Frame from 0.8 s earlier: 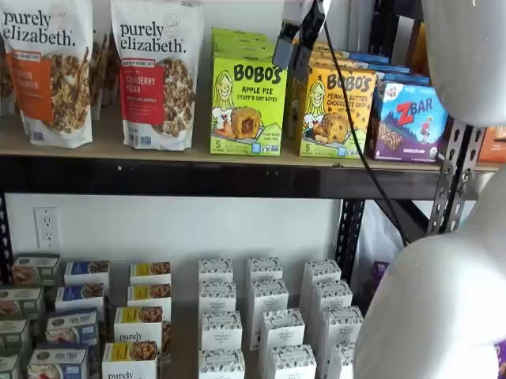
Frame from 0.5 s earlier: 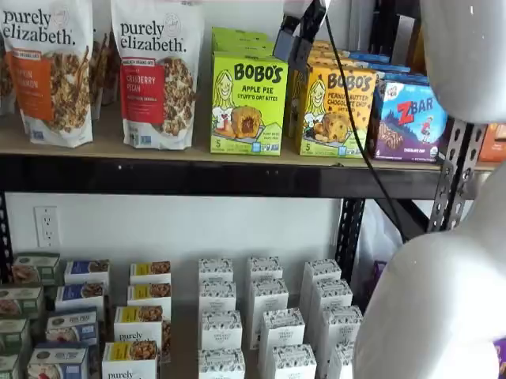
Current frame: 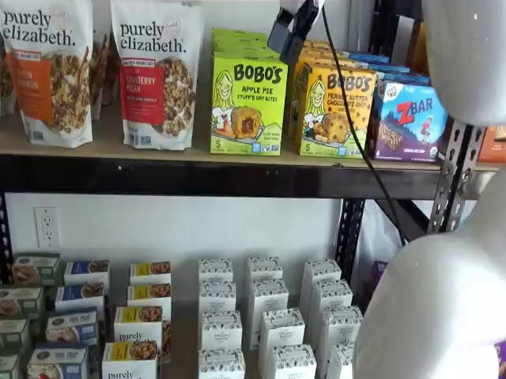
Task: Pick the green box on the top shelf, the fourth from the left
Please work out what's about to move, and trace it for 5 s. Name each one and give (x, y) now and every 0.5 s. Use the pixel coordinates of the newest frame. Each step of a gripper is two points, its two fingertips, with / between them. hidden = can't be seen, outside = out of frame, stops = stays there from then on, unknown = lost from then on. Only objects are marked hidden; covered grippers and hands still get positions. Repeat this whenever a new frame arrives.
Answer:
robot gripper: (274, 48)/(288, 62) (267, 44)/(277, 62) (263, 42)/(273, 61) (263, 45)/(271, 65) (264, 52)/(272, 71) (264, 58)/(273, 78) (265, 65)/(273, 85) (265, 71)/(272, 92) (265, 74)/(271, 96) (264, 74)/(270, 95) (264, 77)/(268, 93)

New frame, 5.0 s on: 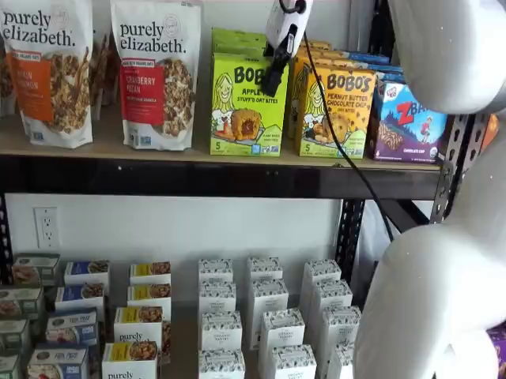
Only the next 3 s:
green Bobo's apple pie box: (247, 104) (247, 103) (247, 103) (246, 103) (248, 101) (256, 101) (274, 112)
robot gripper: (264, 77)/(268, 93) (263, 80)/(266, 92) (262, 80)/(266, 92) (262, 79)/(265, 91) (264, 77)/(268, 89) (272, 76)/(276, 87) (290, 84)/(295, 97)

